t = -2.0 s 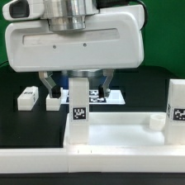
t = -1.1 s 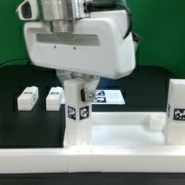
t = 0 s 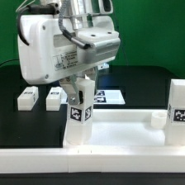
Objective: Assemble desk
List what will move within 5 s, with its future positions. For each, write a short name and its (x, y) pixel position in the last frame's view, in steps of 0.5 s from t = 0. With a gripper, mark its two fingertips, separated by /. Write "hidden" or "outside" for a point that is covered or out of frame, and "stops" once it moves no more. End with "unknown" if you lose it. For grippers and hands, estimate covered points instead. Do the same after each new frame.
gripper: (88, 97)/(78, 102) (92, 96)/(77, 106) (88, 96)/(94, 106) (65, 93)/(91, 97) (69, 95)/(83, 97) (76, 94)/(80, 98) (83, 95)/(76, 100) (90, 89)/(79, 97) (135, 57)/(128, 61) (136, 62)/(132, 68) (126, 74)/(129, 83)

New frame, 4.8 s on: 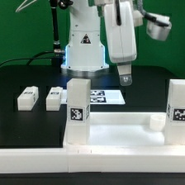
white desk leg: (78, 114) (78, 114) (78, 114) (78, 114) (78, 114) (78, 114) (83, 114) (91, 113) (107, 113) (146, 110) (168, 105)
white desk top: (122, 134) (122, 134) (122, 134) (122, 134) (122, 134) (122, 134) (119, 133) (114, 130) (112, 127) (125, 125) (128, 124)
gripper: (125, 73)/(127, 82) (125, 77)/(128, 85) (118, 109)/(121, 119) (125, 119)/(130, 129) (126, 122)/(127, 125) (127, 123)/(127, 124) (126, 123)/(127, 124) (100, 117)/(101, 118) (92, 116)/(94, 117) (95, 119)/(98, 120) (92, 120)/(95, 120)

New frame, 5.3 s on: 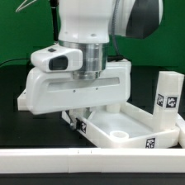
white desk leg: (168, 102) (164, 98) (155, 96) (152, 94) (151, 93) (162, 91) (163, 90) (163, 91) (161, 94) (160, 96) (160, 96)
white desk top: (119, 125) (112, 127) (107, 128) (113, 131) (113, 130) (124, 128) (124, 126) (123, 127) (121, 129) (122, 134) (122, 134)
gripper: (78, 129)/(81, 128) (78, 133)/(80, 132) (82, 138)/(84, 137) (98, 149)/(98, 147) (104, 147)/(104, 146) (117, 147)/(117, 145) (117, 142)/(117, 140) (107, 141)/(107, 140) (116, 146)/(115, 144) (117, 150)/(116, 142) (117, 156)/(115, 137)

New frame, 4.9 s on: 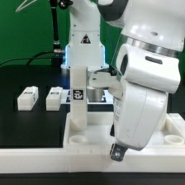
gripper: (117, 156)/(115, 137) (116, 156)/(114, 137) (86, 98)/(91, 83) (62, 81)/(82, 73) (24, 60)/(55, 58) (14, 59)/(51, 60) (3, 64)/(38, 65) (6, 75)/(35, 79) (4, 87)/(28, 87) (15, 84)/(37, 85) (28, 88)/(50, 89)

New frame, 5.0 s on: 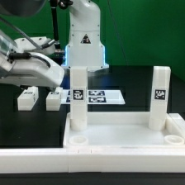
white desk leg: (54, 98) (54, 98) (54, 98) (54, 98) (54, 98) (58, 99) stops
gripper: (28, 88)/(50, 89) (35, 90)/(58, 92) (36, 96)/(59, 98) (37, 96)/(59, 99) (44, 97)/(65, 101) (48, 99)/(66, 102) (50, 99)/(63, 101) (52, 99)/(61, 101) (48, 99)/(65, 102) (46, 99)/(67, 102) (44, 98)/(65, 101)

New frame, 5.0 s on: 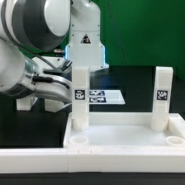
white desk leg: (58, 99) (58, 99) (58, 99) (64, 81) (81, 64) (101, 55) (107, 53) (119, 53) (152, 50) (162, 63) (172, 79)
gripper: (44, 98)/(65, 101) (48, 98)/(61, 100) (50, 98)/(59, 100) (50, 85)/(60, 86) (74, 52)/(85, 52) (92, 47)/(104, 47) (83, 29)/(98, 28) (99, 33)/(115, 32) (147, 28)/(166, 26) (159, 45)/(178, 44) (164, 54)/(183, 54)

